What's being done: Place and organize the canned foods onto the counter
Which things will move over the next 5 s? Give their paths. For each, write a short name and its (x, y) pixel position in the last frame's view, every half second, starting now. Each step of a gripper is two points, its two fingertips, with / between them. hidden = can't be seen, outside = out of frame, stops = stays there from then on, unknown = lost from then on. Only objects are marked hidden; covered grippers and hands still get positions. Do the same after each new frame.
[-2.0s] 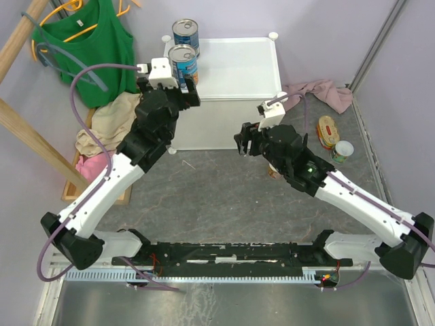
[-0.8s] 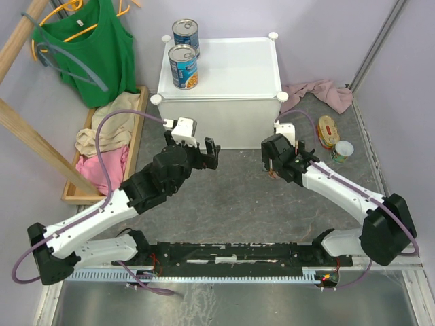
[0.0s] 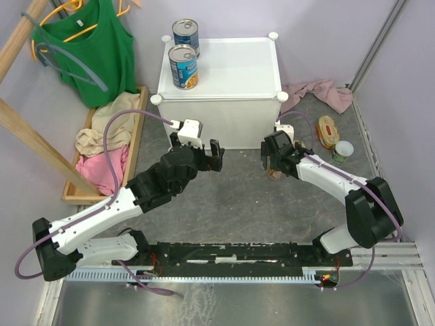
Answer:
small orange can with white lid: (275, 168) (275, 168) (276, 170) (277, 171) (272, 170) (260, 165) (253, 150) (247, 134) hidden hidden hidden
robot's left gripper: (198, 144)/(223, 149) (198, 144)/(223, 149) (198, 146)/(223, 151) (197, 148)/(221, 153) (194, 150)/(219, 154) (196, 152)/(220, 157) (201, 154)/(224, 161) stops
robot's right gripper: (267, 164)/(290, 165) (268, 167)/(289, 168) (270, 170)/(287, 170) (271, 171)/(288, 171) (266, 174)/(283, 173) (254, 168)/(272, 163) (251, 160)/(270, 154) (244, 142)/(263, 136) (232, 111)/(253, 104) (237, 93)/(258, 87) (235, 88)/(255, 82)

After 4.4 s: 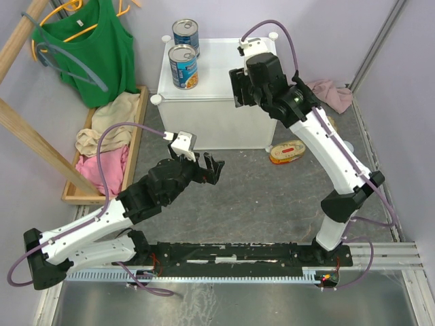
small orange can with white lid: hidden hidden (241, 85) (237, 82) (231, 77) (224, 72) stops
robot's left gripper: (200, 154)/(223, 161) (200, 154)/(223, 161) (201, 155)/(224, 161) (202, 156)/(225, 162) (201, 153)/(225, 159) (201, 151)/(224, 157) (200, 151)/(224, 156) (200, 152)/(224, 158) (197, 152)/(221, 157) (202, 133)/(225, 137) (221, 117)/(231, 119)
robot's right gripper: (237, 94)/(257, 88) (235, 89)/(255, 83) (233, 87)/(253, 81) (231, 83)/(250, 78) (224, 80)/(242, 74) (214, 72)/(232, 67) (211, 77)/(231, 70) (213, 83)/(234, 75) (219, 86)/(241, 79) (246, 91)/(261, 87) (270, 114)/(273, 114)

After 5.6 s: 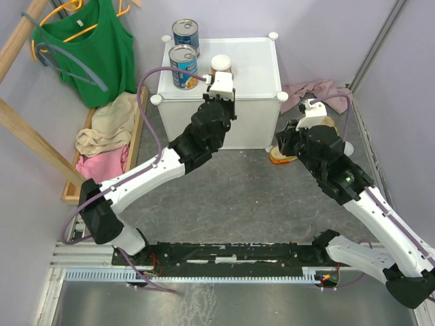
small orange can with white lid: (221, 70) (221, 69) (221, 69) (221, 67) (222, 62) (223, 58) (222, 55) (222, 53) (222, 51) (222, 49) (222, 47)
robot's left gripper: (224, 91)/(231, 92) (226, 82)/(230, 83) (224, 79)/(228, 79) (222, 74)/(226, 74) (219, 68)/(225, 69) (223, 68)/(228, 69) (224, 64)/(230, 65) (220, 65)/(226, 65) (217, 63)/(223, 64) (218, 60)/(224, 61) (218, 58)/(224, 59)
robot's right gripper: (276, 133)/(281, 132) (274, 133)/(279, 133) (271, 134)/(276, 133) (269, 133)/(273, 133) (266, 133)/(271, 133) (265, 134)/(270, 133) (265, 134)/(270, 133) (263, 133)/(268, 133) (261, 131)/(266, 131) (260, 132)/(265, 131) (258, 132)/(263, 131)

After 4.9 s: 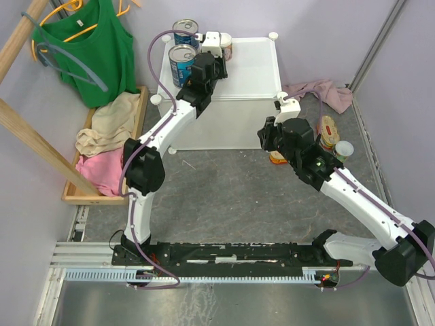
robot's left gripper: (218, 59)/(224, 59) (218, 57)/(224, 57) (218, 57)/(224, 57) (214, 63)/(233, 64) (222, 51)/(246, 55) (230, 106)/(254, 117) (241, 151)/(262, 165) (238, 159)/(258, 173) (238, 163)/(257, 177) (241, 165)/(259, 179) (241, 165)/(260, 179)
robot's right gripper: (258, 132)/(263, 131) (257, 132)/(262, 131) (256, 132)/(262, 131) (254, 134)/(268, 132) (264, 133)/(282, 132) (288, 137)/(315, 138) (332, 144)/(357, 156) (338, 146)/(358, 161) (337, 138)/(356, 152) stops

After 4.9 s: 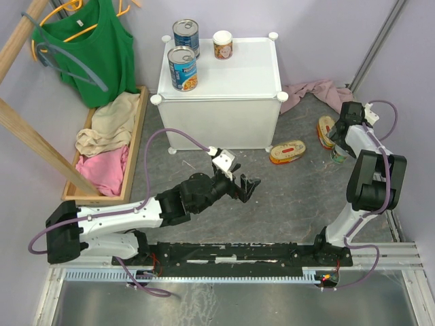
small green can with white lid: (342, 152) (342, 152) (340, 151) (339, 151) (332, 151) (308, 153) (265, 161) (229, 165) (219, 167) (221, 169) (222, 170)
robot's left gripper: (241, 165)/(260, 179) (242, 165)/(260, 180) (242, 166)/(260, 180) (242, 167)/(260, 181) (237, 166)/(255, 180) (224, 162)/(244, 173) (206, 158)/(228, 167) (194, 159)/(216, 166) (186, 160)/(208, 166) stops
robot's right gripper: (336, 141)/(354, 155) (337, 142)/(353, 154) (337, 144)/(351, 155) (335, 144)/(349, 155) (331, 143)/(345, 155) (311, 142)/(327, 151) (262, 155)/(280, 157) (220, 164)/(237, 161) (214, 167)/(231, 163) stops

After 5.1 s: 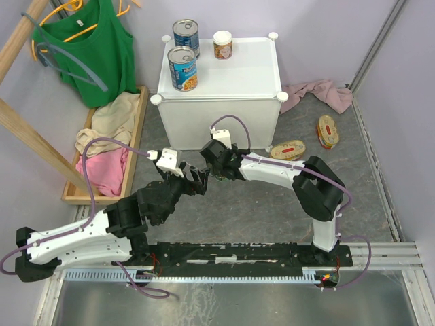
robot's left gripper: (186, 162)/(209, 167) (185, 162)/(208, 167) (185, 162)/(209, 167) (194, 168)/(219, 173) (207, 168)/(231, 172) (212, 168)/(235, 172) (212, 167)/(234, 170) (213, 168)/(235, 170) (213, 170)/(235, 172) (213, 168)/(234, 170) (214, 168)/(231, 169)
robot's right gripper: (214, 169)/(231, 165) (213, 170)/(233, 166) (217, 169)/(238, 165) (232, 169)/(254, 167) (265, 158)/(288, 162) (270, 157)/(293, 162) stops

